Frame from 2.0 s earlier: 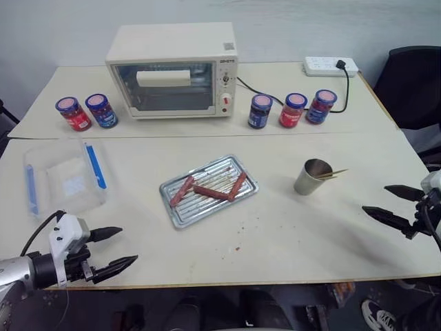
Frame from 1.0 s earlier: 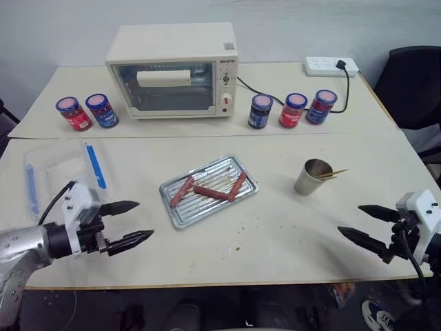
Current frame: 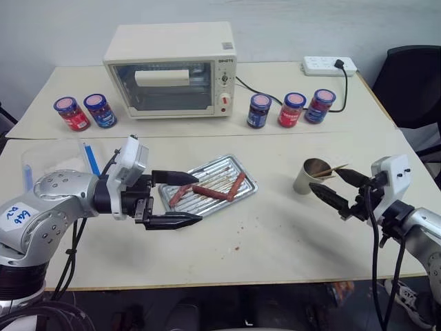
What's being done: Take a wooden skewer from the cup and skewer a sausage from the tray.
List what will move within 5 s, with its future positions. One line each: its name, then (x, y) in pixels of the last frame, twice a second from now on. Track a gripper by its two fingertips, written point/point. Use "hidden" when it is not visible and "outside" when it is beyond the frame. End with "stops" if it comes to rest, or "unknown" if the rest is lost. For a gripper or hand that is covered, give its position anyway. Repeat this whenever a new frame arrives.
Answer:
wooden skewer: (320, 178) (320, 178) (320, 178) (320, 177) (309, 178) (316, 168) (312, 168) stops
metal cup: (312, 177) (312, 177) (312, 177) (312, 177) (303, 179) (305, 168) stops
left gripper: (199, 180)/(203, 218) (199, 178)/(203, 215) (201, 174)/(206, 211) (204, 171)/(208, 209) (205, 170)/(209, 205) (204, 170)/(208, 205) (205, 170)/(210, 206) (206, 171)/(211, 207) (212, 171)/(216, 208) stops
right gripper: (309, 183)/(334, 170) (306, 186)/(332, 173) (306, 183)/(328, 171) (311, 174)/(323, 167) (314, 169)/(316, 165) (336, 152)/(340, 148) (316, 159)/(325, 153) (338, 162)/(353, 157) (323, 170)/(338, 166) stops

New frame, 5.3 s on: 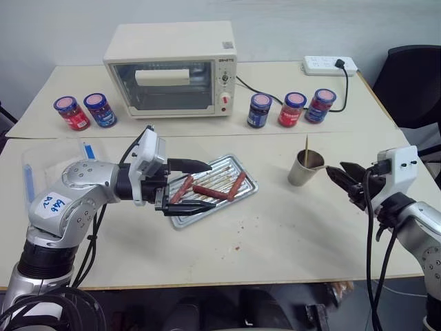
wooden skewer: (309, 170) (309, 170) (310, 170) (310, 168) (307, 158) (296, 143) (285, 127) (261, 139) (251, 153) (248, 154) (247, 151)
metal cup: (305, 168) (305, 168) (305, 168) (305, 167) (304, 165) (303, 162) stops
left gripper: (212, 168)/(216, 205) (212, 168)/(216, 205) (211, 168)/(215, 204) (211, 167)/(215, 203) (211, 163)/(217, 199) (215, 158)/(222, 194) (220, 153)/(228, 188) (224, 138)/(236, 166) (234, 142)/(242, 166) (239, 143)/(245, 163) (242, 143)/(247, 158)
right gripper: (325, 167)/(340, 163) (323, 167)/(336, 162) (322, 165)/(328, 161) (322, 161)/(324, 157) (321, 150)/(323, 147) (317, 133)/(319, 129) (313, 115)/(316, 111) (287, 127)/(290, 124) (277, 140)/(279, 137) (274, 140)/(276, 137) (273, 137)/(275, 134)

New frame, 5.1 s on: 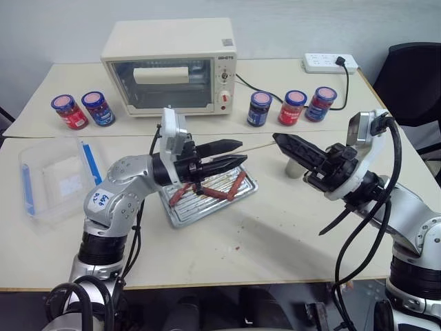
wooden skewer: (247, 150) (226, 152) (200, 153) (174, 155) (166, 160) (164, 160) (168, 157) (168, 155) (170, 155) (175, 156) (183, 175)
red sausage: (236, 187) (236, 187) (236, 187) (236, 187) (235, 186) (230, 186) (226, 184) (222, 181) (221, 180) (227, 165) (255, 166)
ridged metal tray: (209, 191) (209, 191) (209, 191) (209, 191) (206, 191) (202, 191) (201, 191) (200, 196) stops
red sausage: (181, 191) (181, 191) (181, 191) (181, 191) (179, 191) (176, 192) (175, 192) (177, 203) stops
left gripper: (243, 143)/(247, 157) (223, 146)/(227, 157) (197, 151)/(200, 158) (171, 155)/(174, 160) (166, 158)/(169, 164) (165, 157)/(169, 163) (166, 155)/(169, 161) (167, 154)/(170, 160) (168, 154)/(171, 160) (172, 155)/(175, 161) (183, 173)/(184, 179)
right gripper: (273, 137)/(275, 133) (265, 146)/(268, 142) (257, 157)/(259, 154) (249, 168)/(251, 165) (229, 186)/(233, 182) (221, 186)/(225, 182) (219, 190)/(223, 186) (219, 191)/(224, 181) (221, 187)/(227, 179) (229, 173)/(234, 166) (263, 174)/(267, 164)

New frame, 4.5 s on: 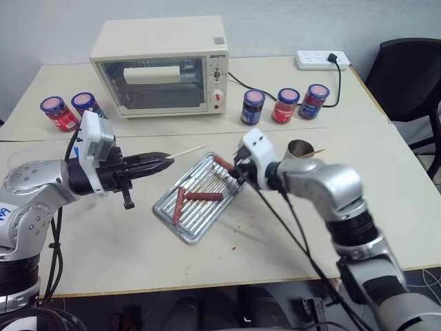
wooden skewer: (175, 156) (183, 175) (189, 185) (198, 187) (201, 188) (204, 187) (210, 186) (212, 184) (202, 183) (171, 176) (91, 162)
red sausage: (227, 165) (255, 166) (256, 182) (256, 186) (256, 190) (252, 191) (246, 189) (239, 185) (229, 183) (197, 168) (112, 143)
left gripper: (172, 155)/(175, 161) (183, 173)/(184, 179) (184, 183)/(185, 189) (189, 184)/(189, 190) (191, 185)/(192, 192) (195, 183)/(196, 190) (201, 183)/(202, 189) (203, 182)/(204, 189) (193, 182)/(194, 188) (163, 177)/(166, 183) (85, 167)/(91, 170)
right gripper: (229, 173)/(234, 166) (263, 174)/(267, 164) (267, 190)/(269, 178) (267, 194)/(269, 181) (266, 197)/(269, 184) (263, 199)/(265, 185) (257, 197)/(259, 183) (254, 190)/(255, 173) (256, 176)/(256, 151) (252, 163)/(251, 131) (246, 164)/(243, 129)

